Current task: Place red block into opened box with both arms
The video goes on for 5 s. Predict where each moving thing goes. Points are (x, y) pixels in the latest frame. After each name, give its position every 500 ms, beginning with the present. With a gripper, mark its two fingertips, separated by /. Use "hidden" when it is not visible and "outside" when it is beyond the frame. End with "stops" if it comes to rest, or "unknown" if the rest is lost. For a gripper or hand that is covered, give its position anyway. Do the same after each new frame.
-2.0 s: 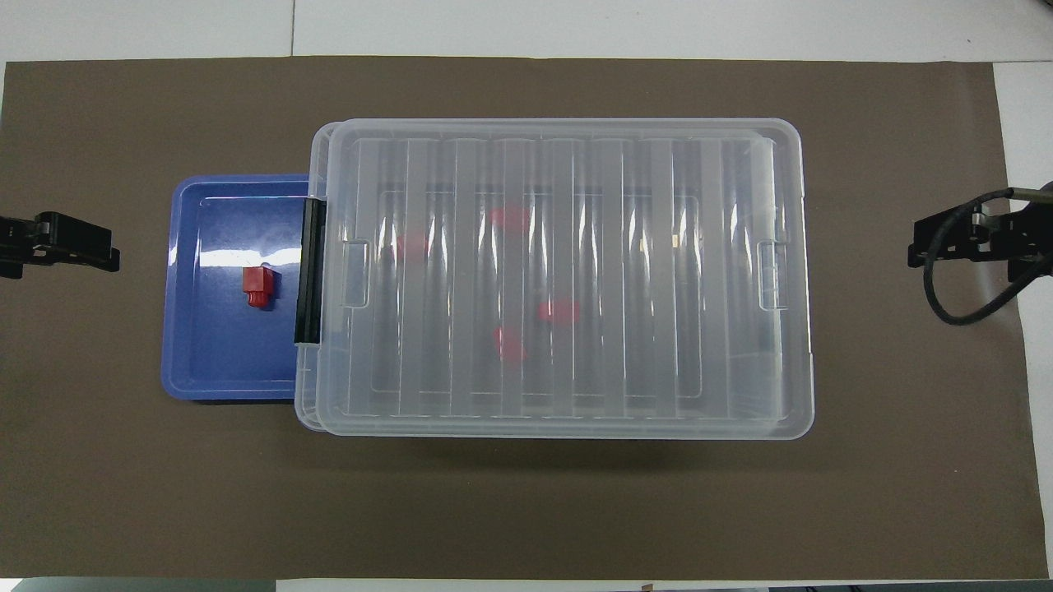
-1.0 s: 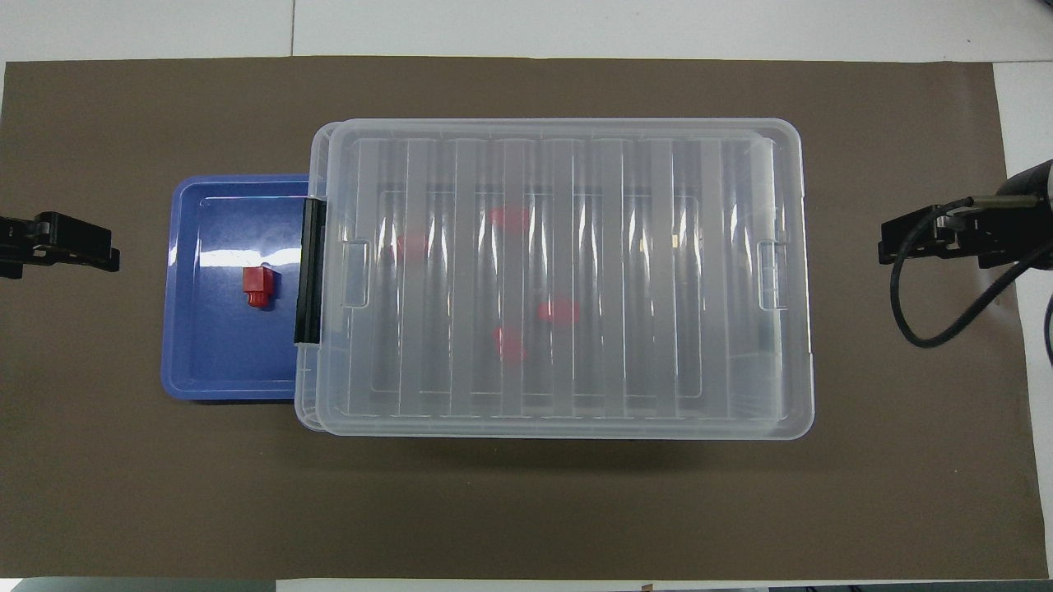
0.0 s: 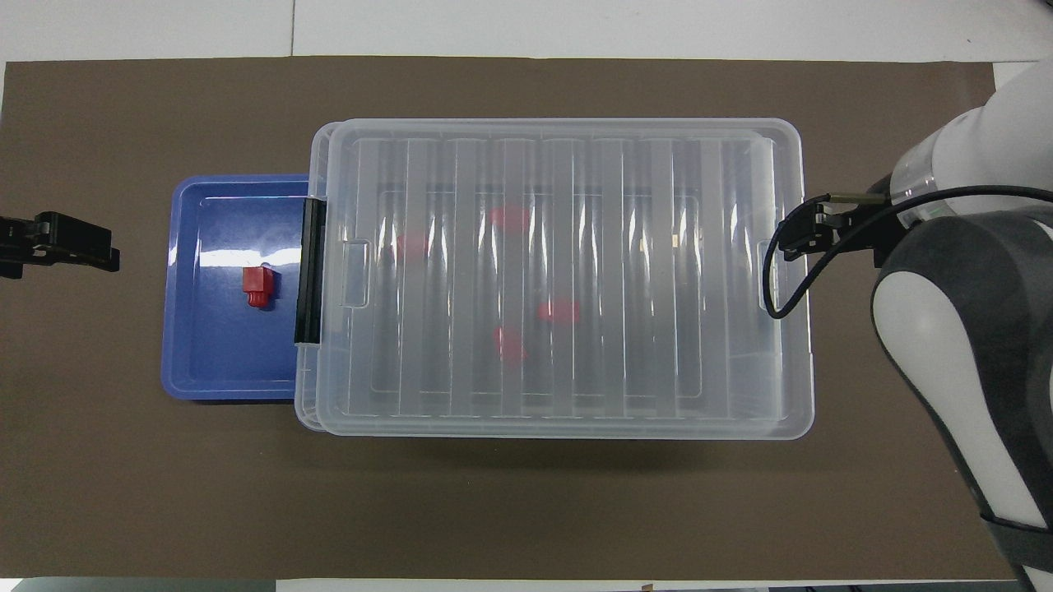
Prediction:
clear plastic lid: (564, 276) (564, 276) (564, 276) (572, 276) (597, 276) (629, 277) (660, 279) (689, 281) (706, 281) (716, 281) (723, 281)
red block: (258, 286) (258, 286) (258, 286) (258, 286) (258, 286) (258, 286) (258, 286) (258, 286) (258, 286) (256, 284) (240, 276)
robot's left gripper: (103, 257)/(12, 265) (103, 257)/(12, 265) (103, 257)/(12, 265) (103, 257)/(12, 265) (103, 257)/(12, 266) (137, 237)/(53, 244) (216, 243)/(149, 247) (273, 249)/(215, 252) (278, 273)/(233, 274) (266, 278)/(245, 280) (223, 265)/(198, 268)
robot's right gripper: (856, 262)/(779, 258) (856, 278)/(783, 276) (857, 280)/(786, 279) (875, 282)/(804, 281) (907, 278)/(836, 280) (944, 276)/(872, 282) (969, 272)/(898, 281) (999, 274)/(929, 284) (1015, 273)/(945, 286) (1023, 270)/(953, 285) (1036, 269)/(965, 284)

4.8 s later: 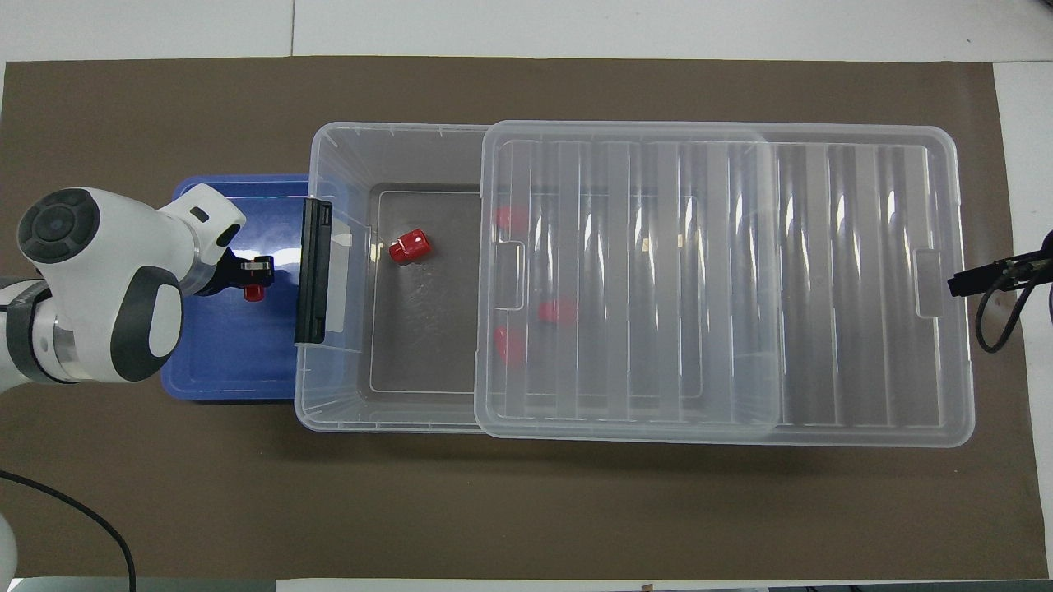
red block: (253, 281) (221, 269) (279, 277) (429, 311) (443, 317) stops
robot's left gripper: (249, 270)/(227, 273) (204, 253)/(177, 256) (335, 261)/(308, 265) (439, 299)/(417, 304) (452, 309)/(431, 314) (461, 293)/(414, 306) (408, 275)/(344, 299) (259, 257)/(181, 279) (138, 228)/(51, 248) (120, 226)/(31, 243) (121, 232)/(33, 246)
robot's right gripper: (1033, 268)/(963, 283) (1040, 269)/(970, 285) (1047, 268)/(976, 283) outside/(1029, 268) outside outside outside/(1017, 253) outside/(1024, 249) outside/(1039, 246) (1042, 260)/(1021, 262) (996, 264)/(995, 264)

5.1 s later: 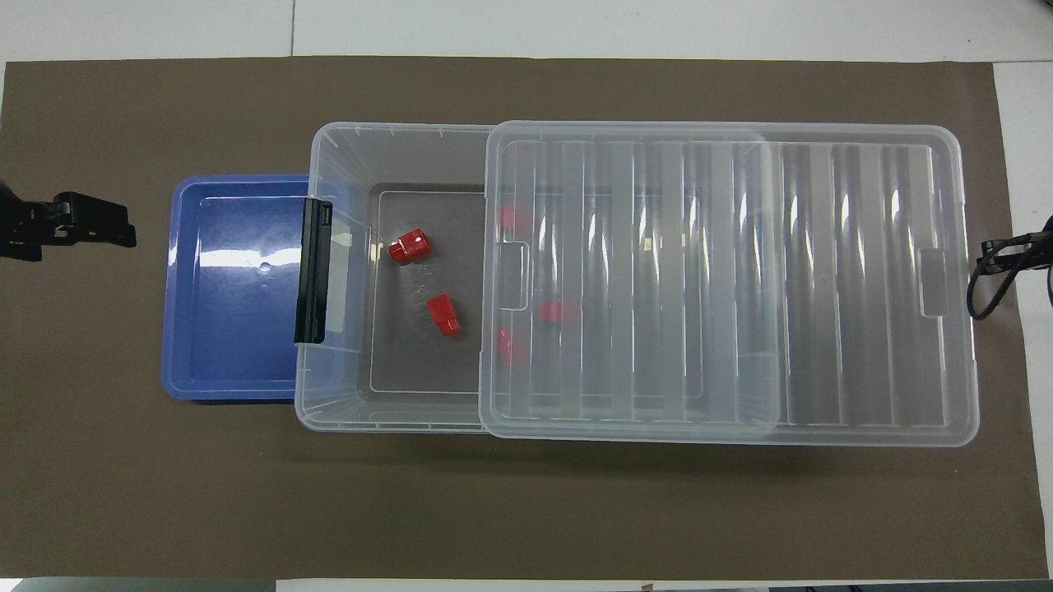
clear plastic lid: (726, 281) (713, 280) (688, 278) (652, 276) (624, 276) (597, 276) (582, 276) (566, 276) (544, 277) stops
robot's right gripper: (992, 263)/(991, 263) (967, 260)/(966, 260) (932, 255)/(932, 255) (889, 250)/(888, 250) (865, 250)/(864, 250) (839, 249)/(838, 249) (821, 251)/(821, 251) (809, 252)/(809, 252) (808, 253)/(793, 251) (856, 259)/(799, 258) (931, 254)/(852, 251)

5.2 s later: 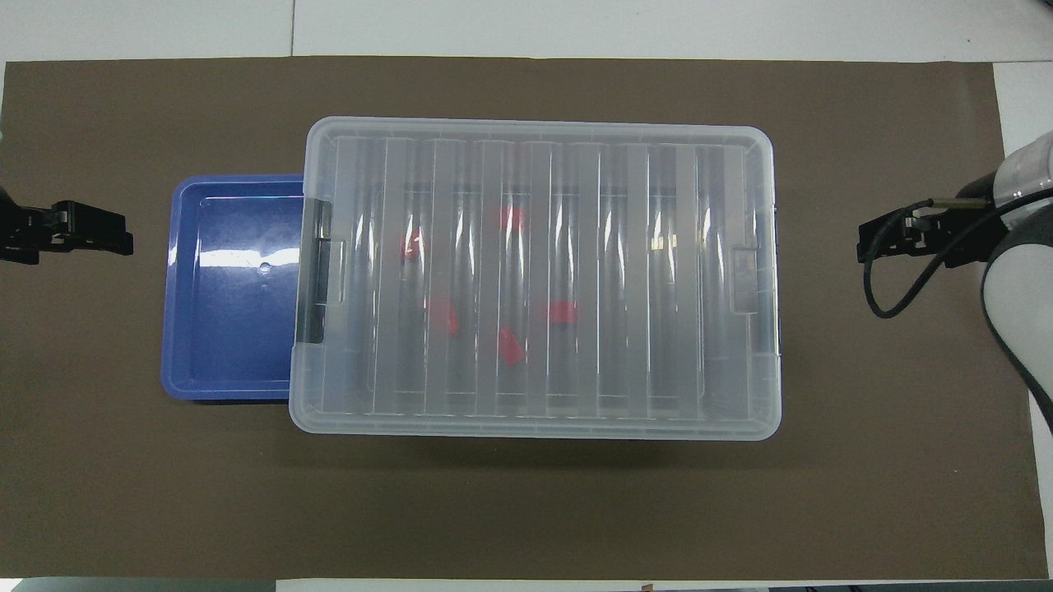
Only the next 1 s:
robot's right gripper: (967, 260)/(883, 256) (1014, 265)/(922, 261) (1014, 263)/(922, 259)

